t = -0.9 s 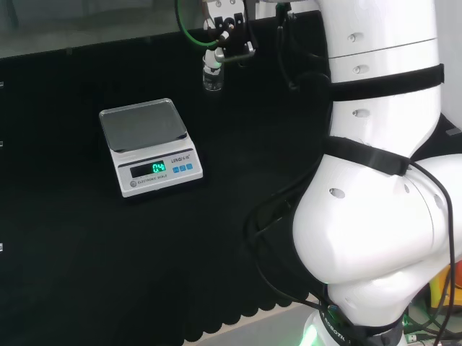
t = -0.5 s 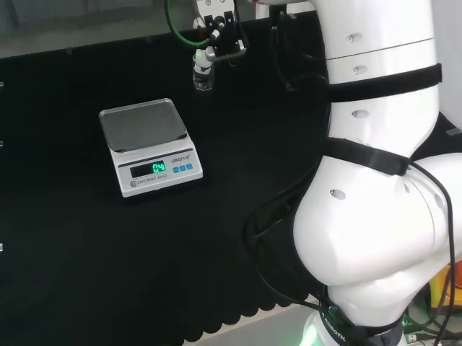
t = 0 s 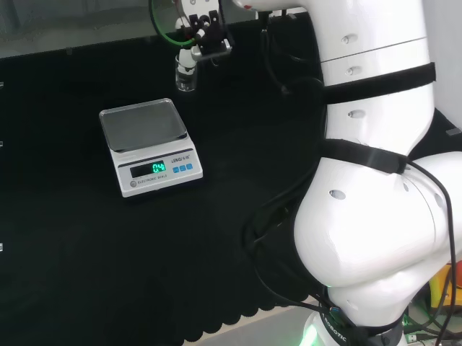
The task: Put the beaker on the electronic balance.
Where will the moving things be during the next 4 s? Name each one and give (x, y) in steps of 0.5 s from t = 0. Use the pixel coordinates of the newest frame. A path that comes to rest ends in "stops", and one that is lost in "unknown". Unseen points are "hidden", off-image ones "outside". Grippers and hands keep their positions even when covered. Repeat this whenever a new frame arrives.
clear glass beaker: (186, 72) (164, 75) (152, 85) (141, 96) (132, 102) (128, 106) (137, 115) (141, 119) (141, 119)
robot's hand: (183, 70) (162, 72) (139, 82) (136, 94) (135, 108) (121, 98) (135, 119) (133, 117) (114, 91)

